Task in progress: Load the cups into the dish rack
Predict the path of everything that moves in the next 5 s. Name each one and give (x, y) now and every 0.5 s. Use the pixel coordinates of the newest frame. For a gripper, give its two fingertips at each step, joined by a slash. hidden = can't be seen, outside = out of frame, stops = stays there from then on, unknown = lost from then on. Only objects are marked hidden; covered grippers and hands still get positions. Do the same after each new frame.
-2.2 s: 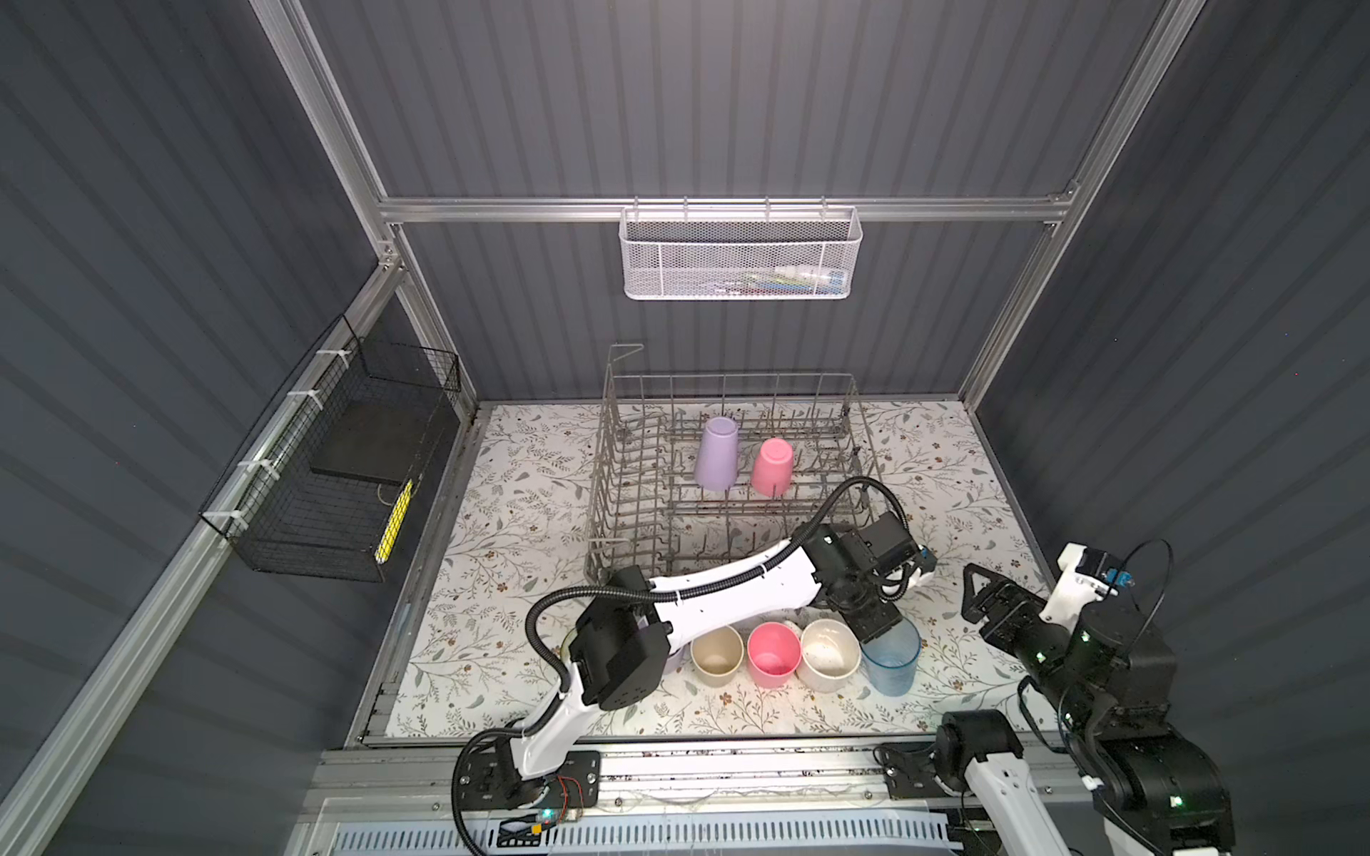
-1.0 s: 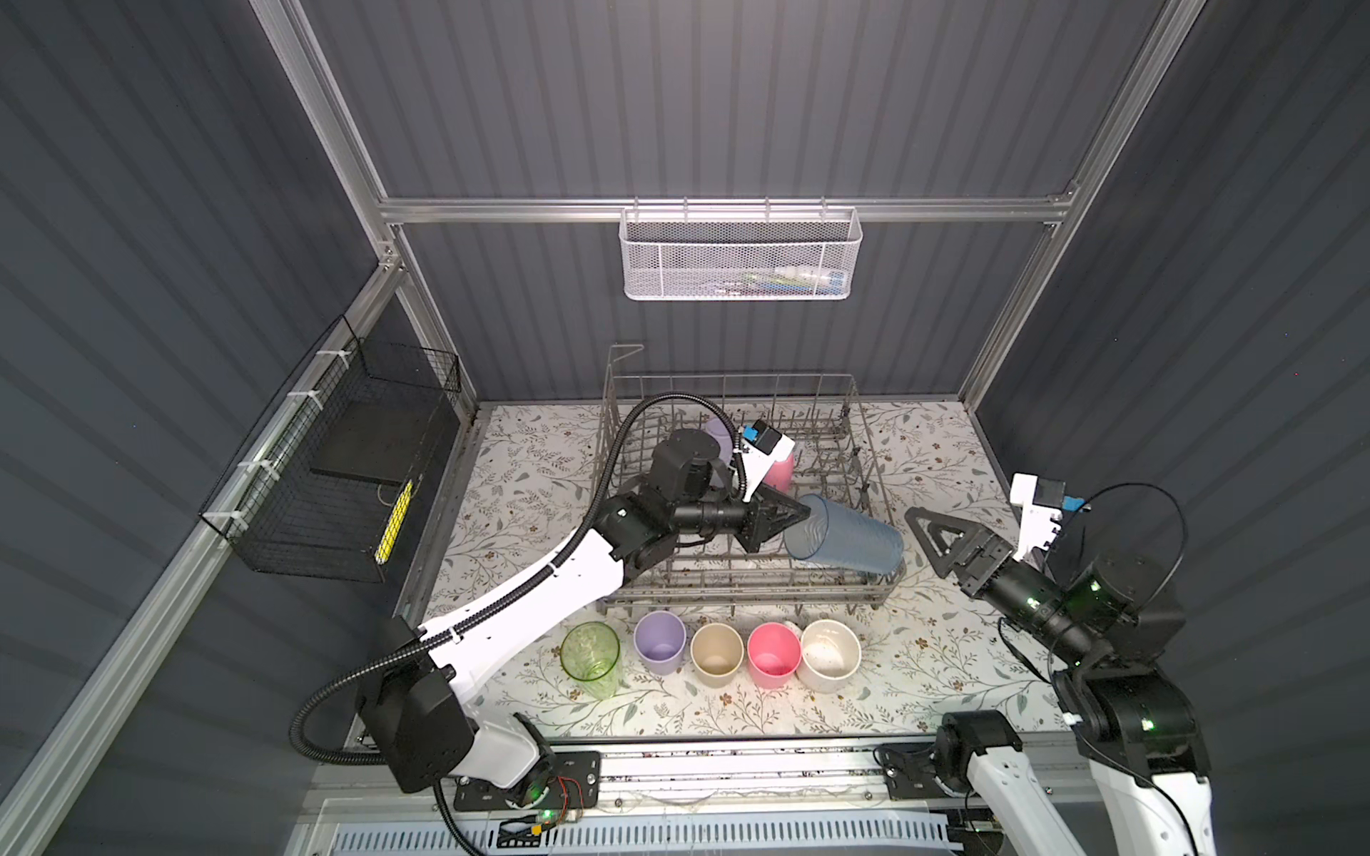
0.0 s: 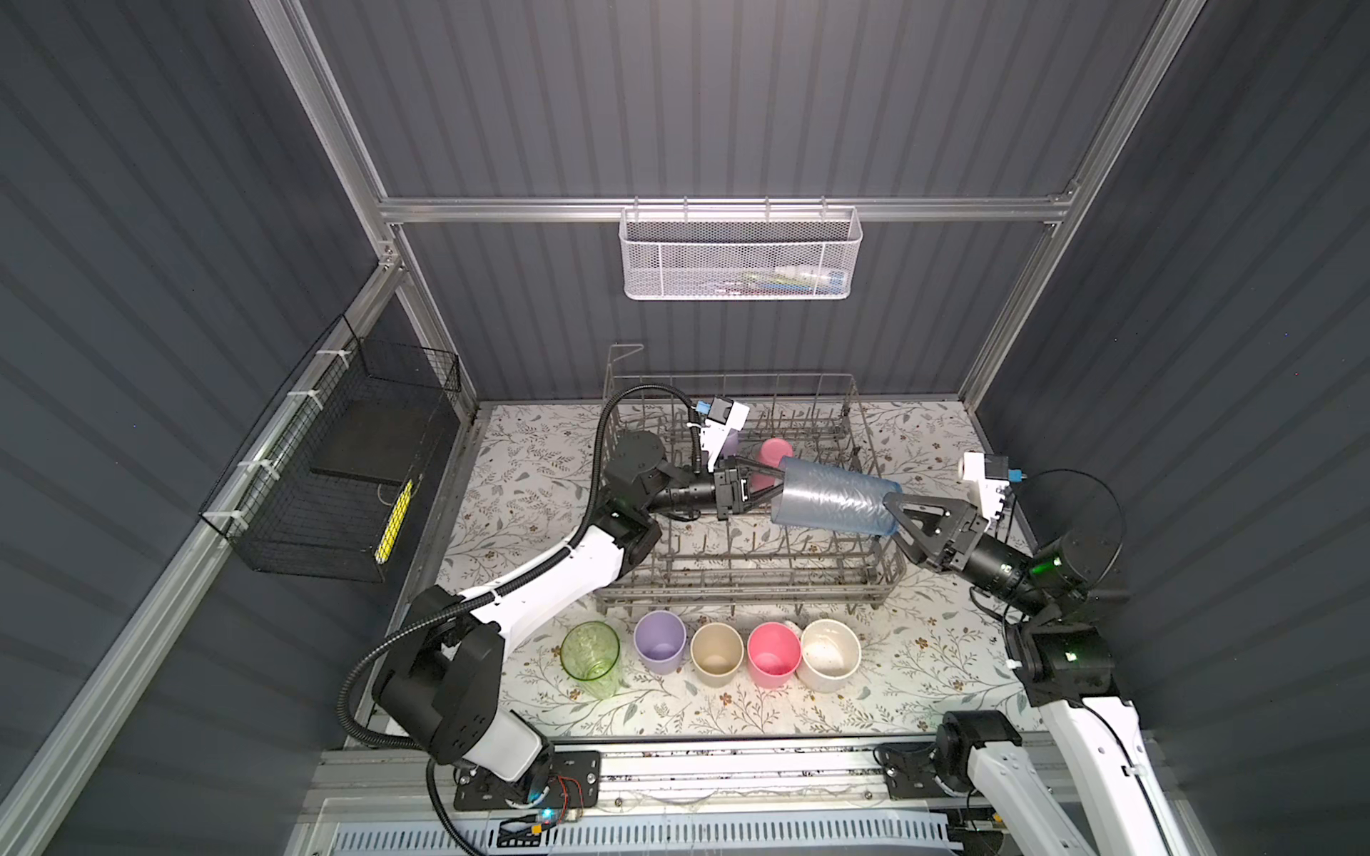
translucent blue cup: (835, 499) (835, 499) (835, 499) (835, 499) (835, 499) (837, 499) (842, 491) (849, 471) (856, 452) (846, 444) (838, 446)
robot's left gripper: (794, 479)/(794, 479) (797, 480)/(797, 481) (797, 481)/(797, 482) (798, 482)/(798, 483) (797, 482)/(797, 483) (795, 483)/(799, 492) (764, 470)/(776, 486) (719, 470)/(742, 490) (717, 476)/(742, 495) (723, 480)/(748, 498) (731, 482)/(754, 501)
robot's right gripper: (880, 504)/(875, 511) (869, 503)/(861, 511) (855, 502)/(848, 510) (854, 496)/(848, 505) (852, 495)/(847, 502) (853, 495)/(850, 502) (861, 491)/(864, 497) (866, 452)/(891, 459) (863, 434)/(900, 439) (844, 425)/(882, 426) (833, 420)/(869, 420)

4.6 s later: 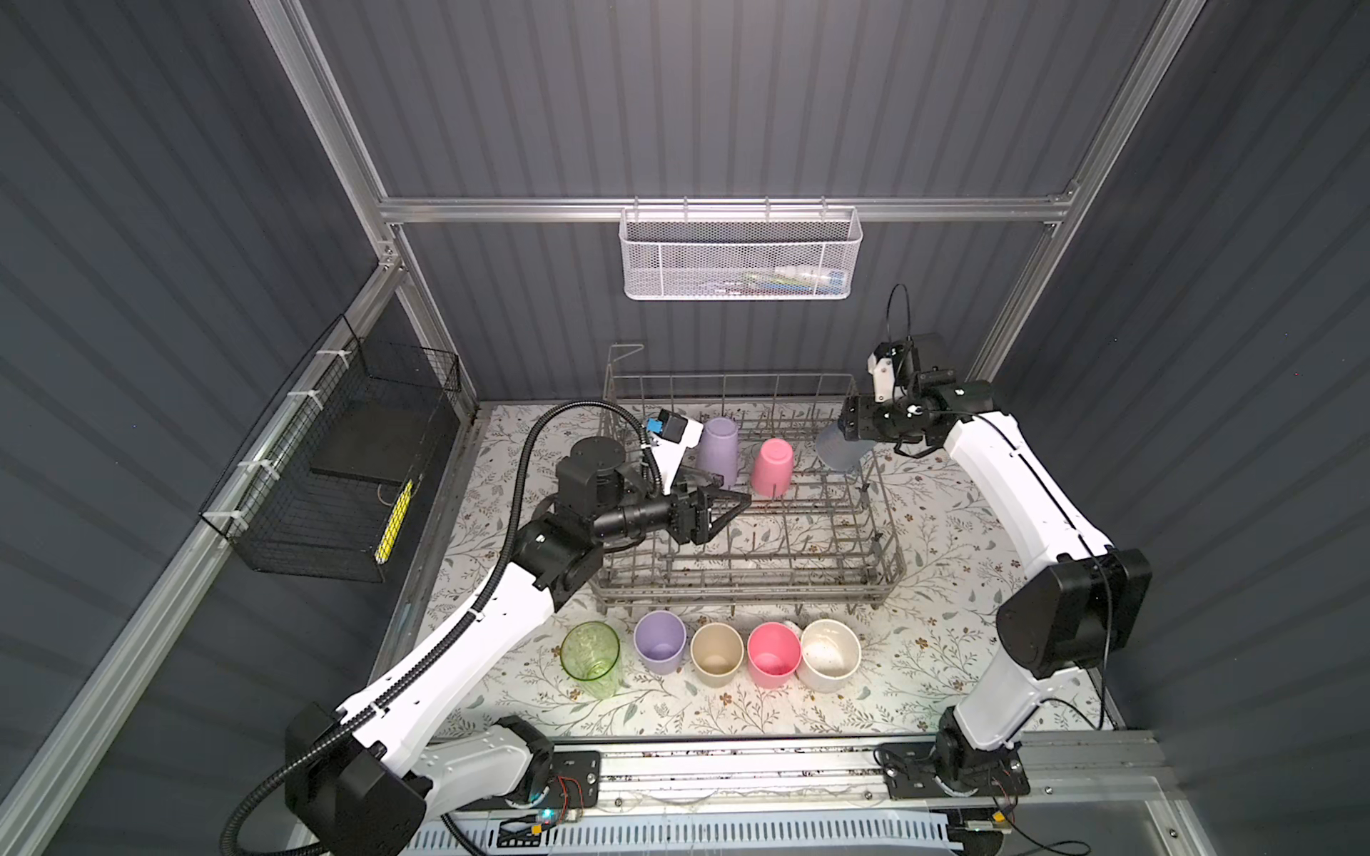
robot's left gripper: (724, 480)/(748, 499) (732, 483)/(755, 501) (735, 482)/(757, 500) (735, 481)/(758, 499) (736, 482)/(758, 500) (736, 482)/(759, 500) (737, 483)/(759, 501) (736, 484)/(758, 501) (728, 497)/(752, 517) (809, 566)/(832, 610) (834, 635)/(848, 687)
robot's right gripper: (843, 421)/(880, 421) (831, 423)/(867, 424) (823, 433)/(858, 432) (816, 440)/(850, 439) (815, 437)/(849, 436) (814, 435)/(850, 434) (810, 434)/(851, 433) (827, 397)/(874, 397) (830, 456)/(874, 454) (865, 484)/(912, 490) (929, 490)/(974, 512)

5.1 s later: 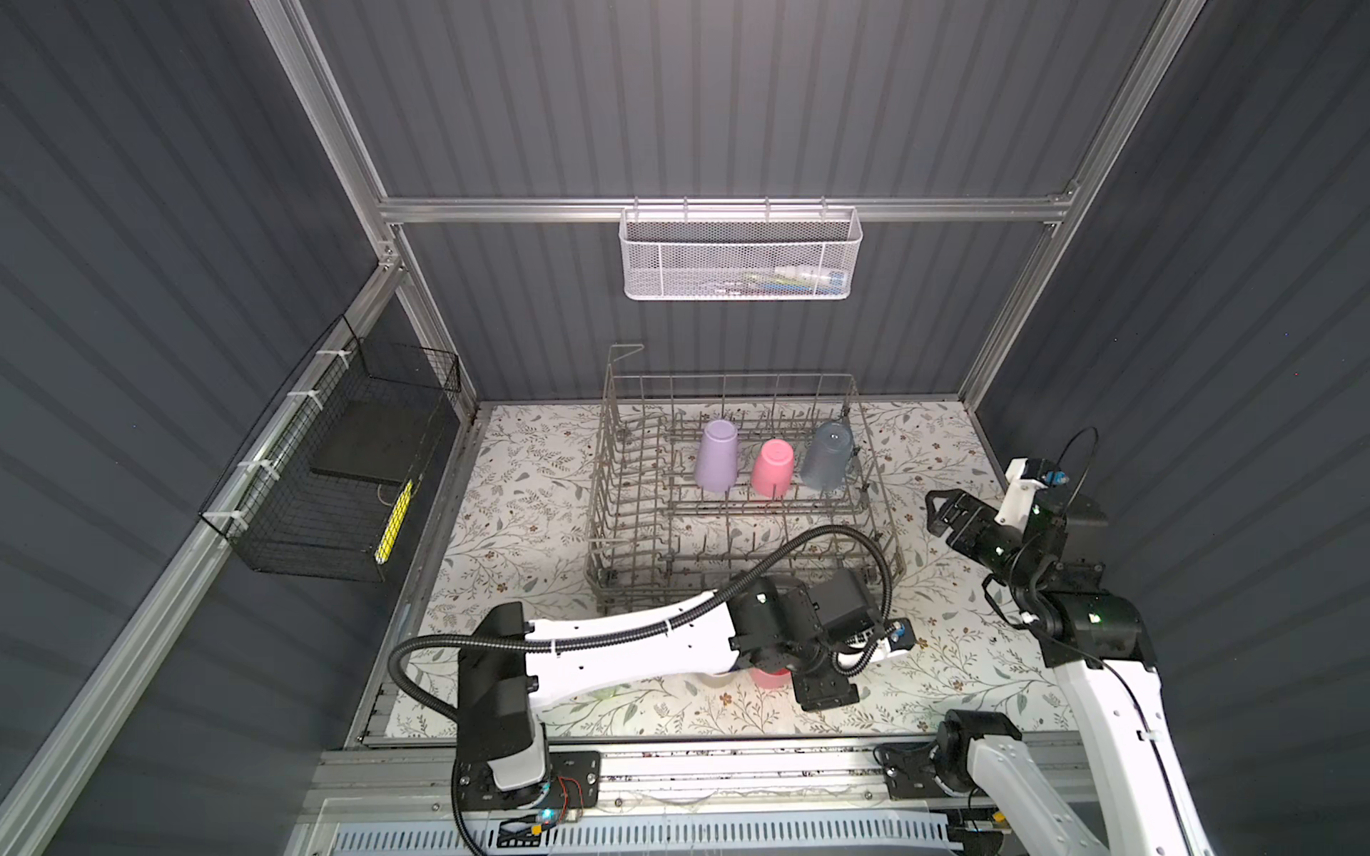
cream mug: hidden hidden hidden hidden hidden (884, 653) (868, 606) (841, 518) (837, 481) stops
robot's left gripper: (834, 645)/(846, 695) (834, 661)/(845, 705) (837, 668)/(845, 699) (840, 683)/(842, 688) (842, 686)/(844, 691) (862, 684)/(863, 690) (864, 643)/(865, 648) (832, 523)/(833, 526) (828, 477)/(829, 477) stops
robot's right gripper: (930, 493)/(975, 516) (928, 508)/(972, 530) (923, 514)/(966, 536) (922, 513)/(964, 536) (926, 514)/(968, 537) (925, 513)/(965, 536) (915, 506)/(951, 525) (902, 503)/(933, 502) (891, 512)/(908, 500) (866, 509)/(875, 495) (863, 507)/(884, 492)

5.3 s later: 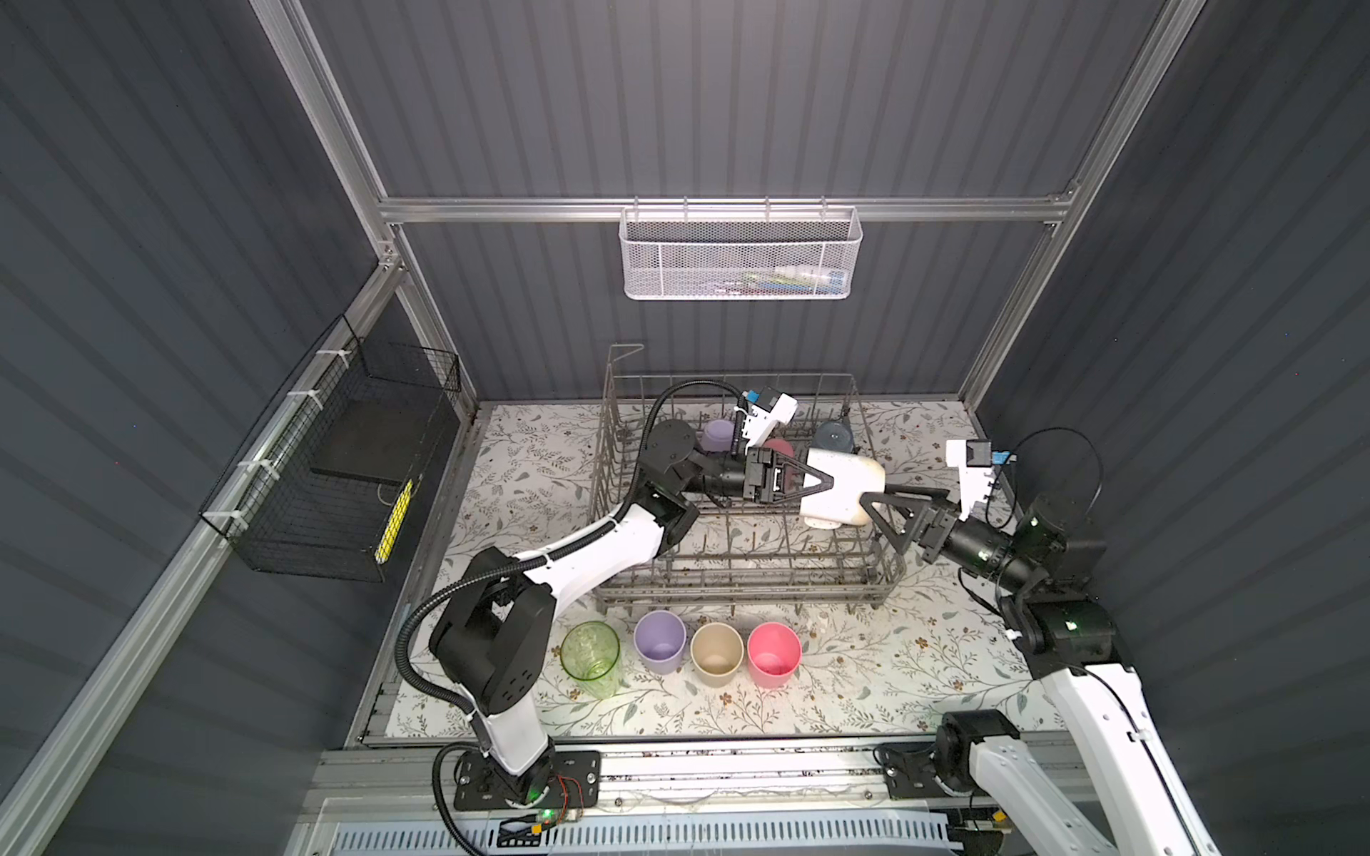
robot's left gripper: (833, 483)/(833, 483) (832, 482)/(832, 481) (831, 484)/(830, 484) (832, 488)/(831, 487) (832, 487)/(832, 486) (832, 483)/(832, 483) (829, 472)/(826, 471) (799, 450)/(798, 449) (773, 462)/(779, 466) (761, 475)/(770, 480) (758, 487)/(767, 493)
robot's right gripper: (861, 501)/(883, 489) (853, 499)/(867, 481) (846, 503)/(852, 481) (832, 503)/(839, 484) (830, 501)/(837, 483) (832, 498)/(839, 481) (835, 504)/(843, 488) (851, 500)/(865, 490) (855, 478)/(887, 482) (837, 479)/(878, 487) (825, 479)/(869, 485)

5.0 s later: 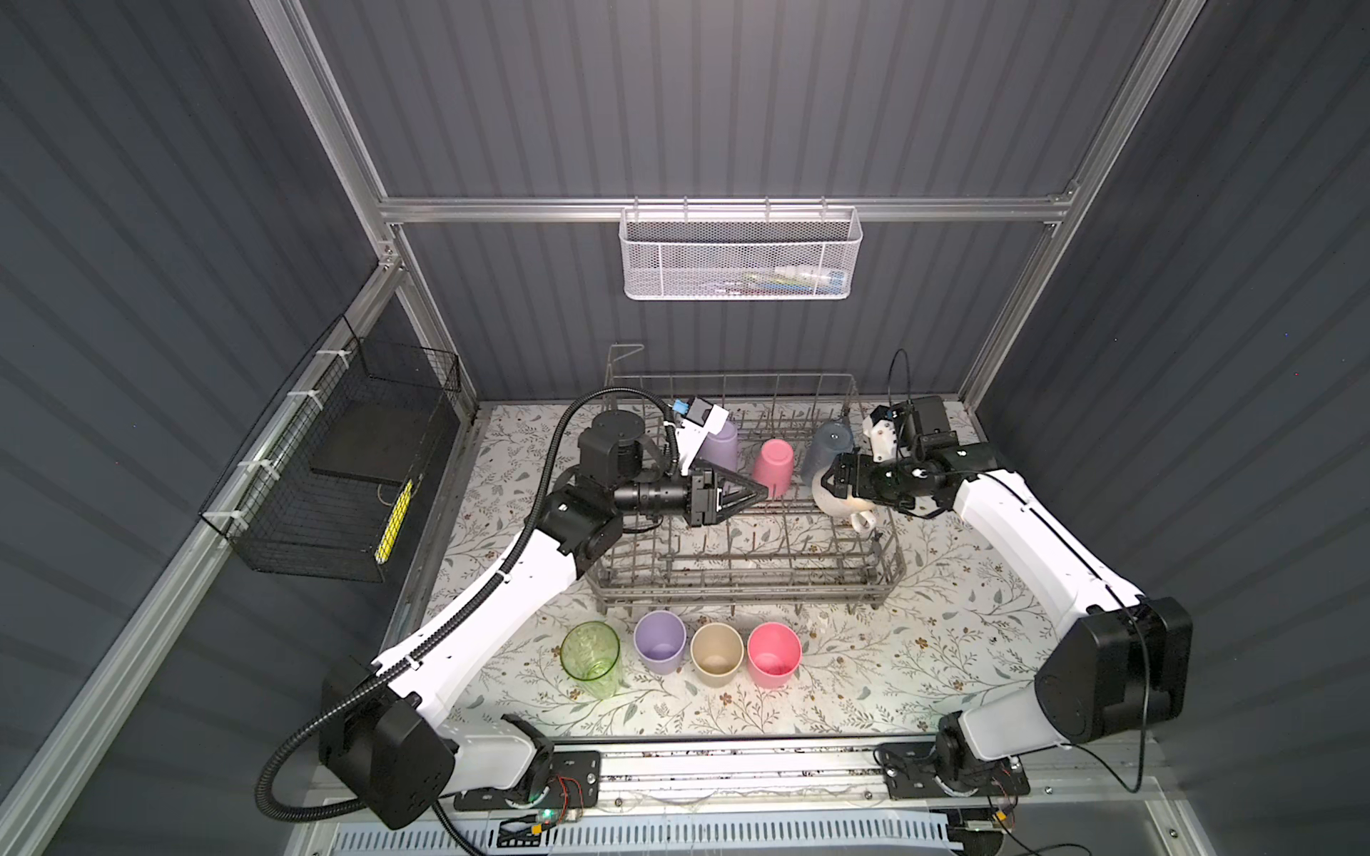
robot's right gripper: (825, 479)/(869, 485) (821, 486)/(866, 492) (815, 487)/(860, 491) (812, 487)/(857, 492) (815, 490)/(861, 494) (815, 490)/(861, 494) (817, 490)/(863, 495) (817, 490)/(864, 495) (822, 485)/(872, 491) (831, 470)/(883, 478) (843, 445)/(895, 452)

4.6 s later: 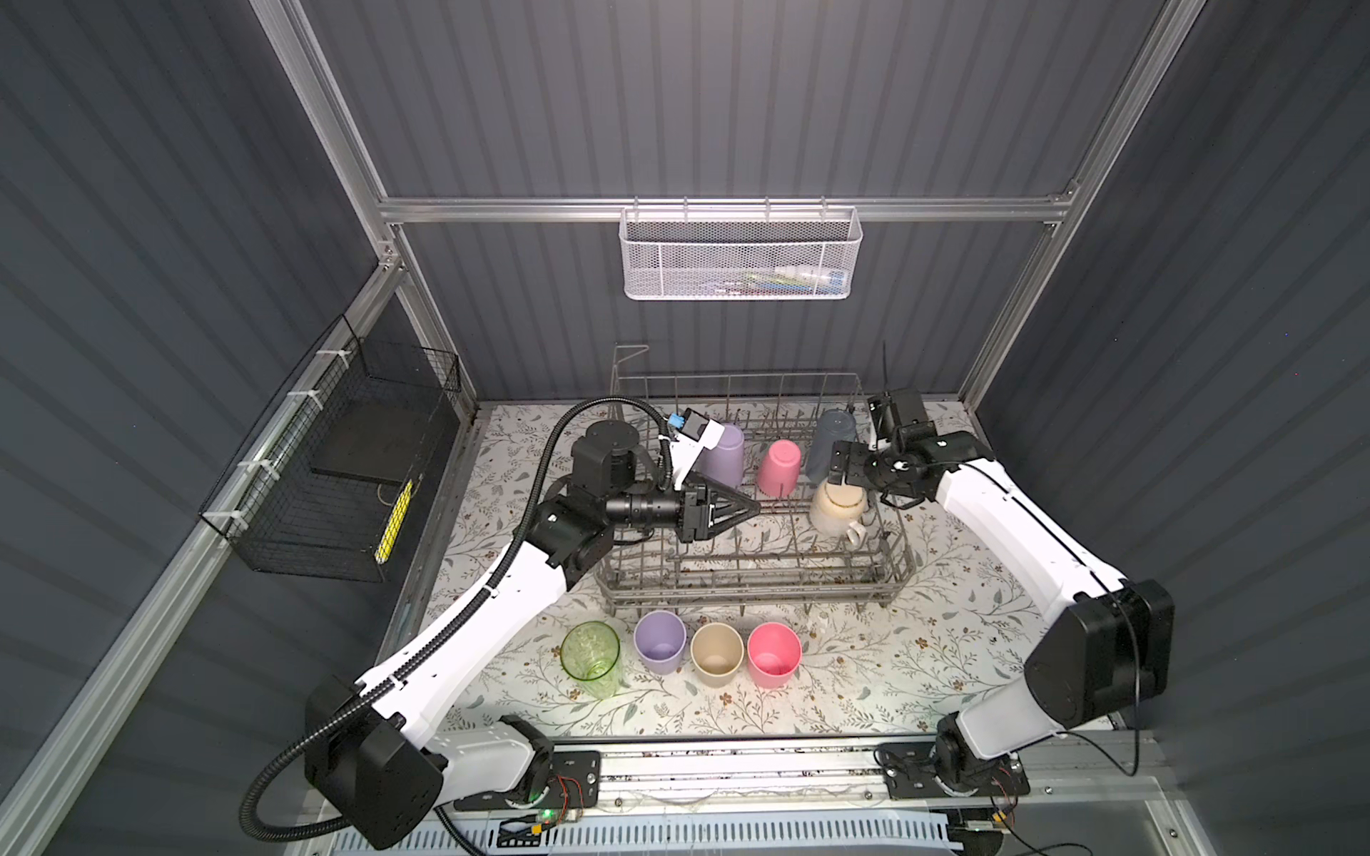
large pink cup: (773, 653) (773, 653) (773, 653) (773, 653) (773, 653) (773, 653) (773, 653) hidden (835, 638) (814, 552) (814, 529)
robot's left gripper: (751, 501)/(759, 509) (750, 500)/(758, 508) (743, 521)/(757, 533) (792, 594)/(806, 622) (802, 645)/(812, 673) (798, 658)/(809, 681) (790, 663)/(801, 685) (799, 679)/(800, 680) (839, 656)/(840, 658) (810, 568)/(811, 569) (808, 543)/(808, 544)
robot's right gripper: (834, 464)/(886, 472) (841, 450)/(890, 455) (835, 513)/(872, 511) (874, 499)/(918, 511) (897, 506)/(938, 525) (894, 515)/(934, 534) (894, 517)/(934, 536) (895, 517)/(934, 536) (873, 515)/(907, 525) (859, 517)/(865, 510) (839, 534)/(834, 525)

